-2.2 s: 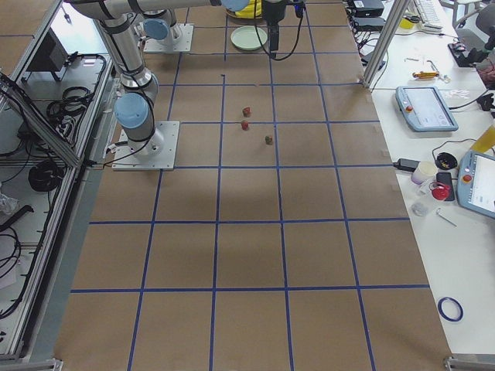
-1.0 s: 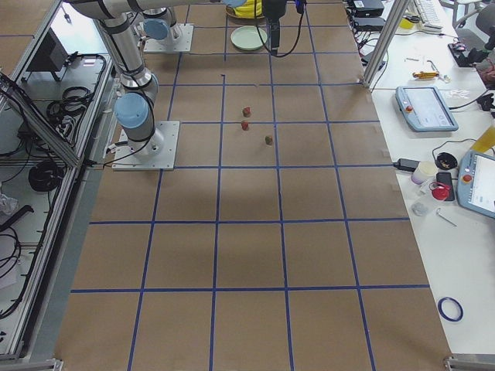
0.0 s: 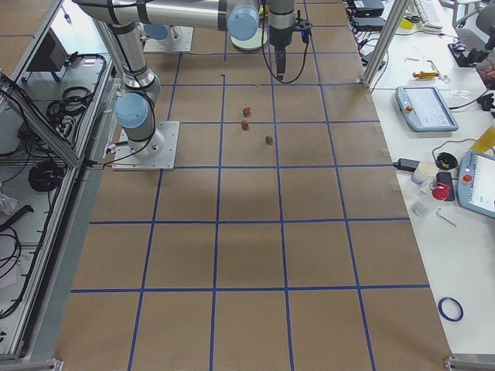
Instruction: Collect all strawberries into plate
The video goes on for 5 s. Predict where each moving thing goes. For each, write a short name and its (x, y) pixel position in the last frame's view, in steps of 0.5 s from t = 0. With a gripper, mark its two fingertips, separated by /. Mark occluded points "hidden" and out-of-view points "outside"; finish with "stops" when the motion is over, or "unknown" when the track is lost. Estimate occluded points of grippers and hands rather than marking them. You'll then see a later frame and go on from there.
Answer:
strawberry: (268, 140) (268, 140) (268, 140) (268, 140) (272, 135) (276, 129) (273, 116) (264, 97) (255, 77) hidden hidden
robot's right gripper: (279, 66)/(280, 81) (273, 111)/(276, 126) (270, 124)/(273, 140) (269, 130)/(271, 143) (268, 133)/(270, 145) (272, 135)/(273, 140) (277, 103)/(277, 108) (262, 74)/(261, 79) (255, 70)/(253, 79) (267, 74)/(263, 87) (262, 105)/(261, 118)

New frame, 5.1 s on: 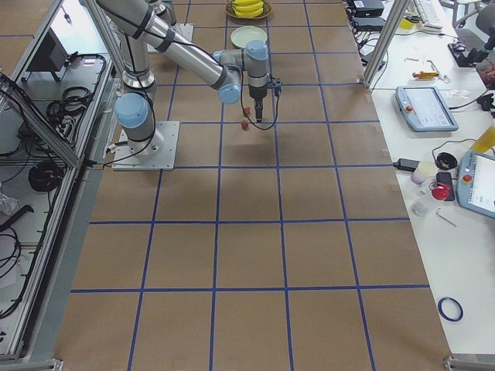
strawberry: (245, 125) (245, 125) (247, 117) (252, 95) (257, 72) (255, 63) (249, 63) hidden hidden hidden hidden
robot's right gripper: (260, 108)/(260, 121) (248, 119)/(249, 132) (244, 126)/(245, 131) (263, 104)/(263, 109) (263, 72)/(262, 77) (253, 58)/(252, 62) (250, 58)/(247, 67) (251, 61)/(248, 73) (247, 92)/(247, 106) (246, 105)/(246, 119) (247, 110)/(247, 115)

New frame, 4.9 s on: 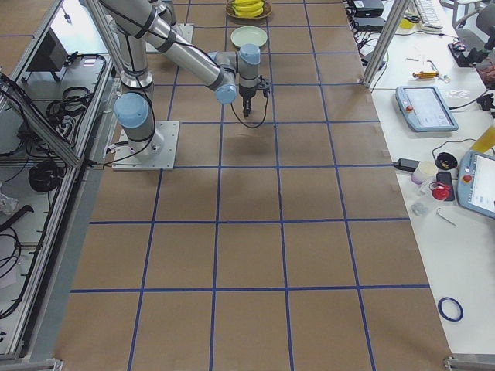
strawberry: (247, 111) (250, 95) (246, 83) (242, 71) hidden hidden hidden hidden (246, 70) stops
robot's right gripper: (246, 110)/(246, 117) (251, 94)/(251, 99) (239, 73)/(238, 78) (239, 67)/(238, 73) (252, 68)/(249, 81) (263, 89)/(262, 103) (266, 102)/(267, 116) (274, 82)/(276, 98) (274, 56)/(275, 74) (270, 51)/(271, 67) (269, 54)/(271, 70)

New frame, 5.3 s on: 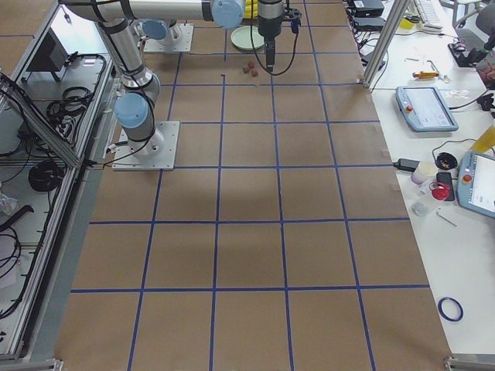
strawberry: (251, 65) (251, 65) (251, 65) (251, 65) (252, 61) (252, 55) (246, 47) (241, 40) (238, 37) stops
robot's left gripper: outside/(263, 1) (260, 27)/(261, 39) (254, 49)/(254, 60) (251, 57)/(252, 67) (251, 62)/(251, 66) (253, 48)/(252, 52) (249, 37)/(248, 41) (249, 35)/(247, 46) (250, 52)/(249, 64) (248, 64)/(246, 74) (246, 68)/(245, 73)

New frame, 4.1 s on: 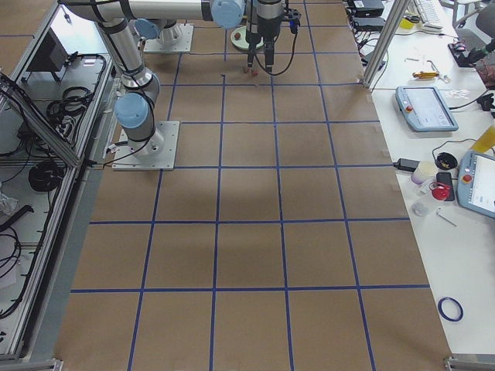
strawberry: (254, 73) (254, 73) (254, 73) (254, 73) (254, 73) (254, 73) (254, 73) (256, 70) (257, 67) (255, 52) (252, 36)
strawberry: (246, 70) (246, 68) (245, 66) (245, 55) (244, 43) stops
robot's left gripper: (250, 56)/(248, 67) (247, 65)/(246, 75) (246, 68)/(245, 72) (245, 53)/(245, 57) (244, 38)/(243, 42) (247, 34)/(244, 45) (253, 52)/(253, 63) (253, 65)/(254, 74) (255, 67)/(256, 71) (257, 47)/(257, 51) (251, 33)/(249, 37)

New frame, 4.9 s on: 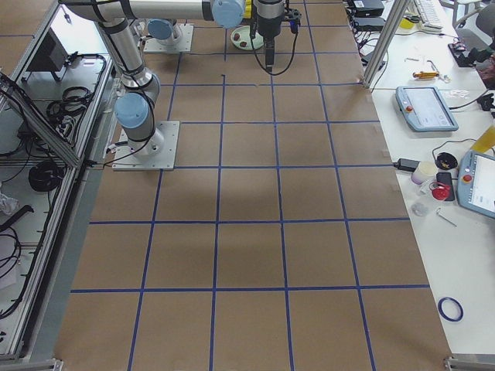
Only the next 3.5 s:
robot's left gripper: (251, 35)/(250, 38) (253, 22)/(250, 32) outside/(267, 9) outside outside outside outside outside

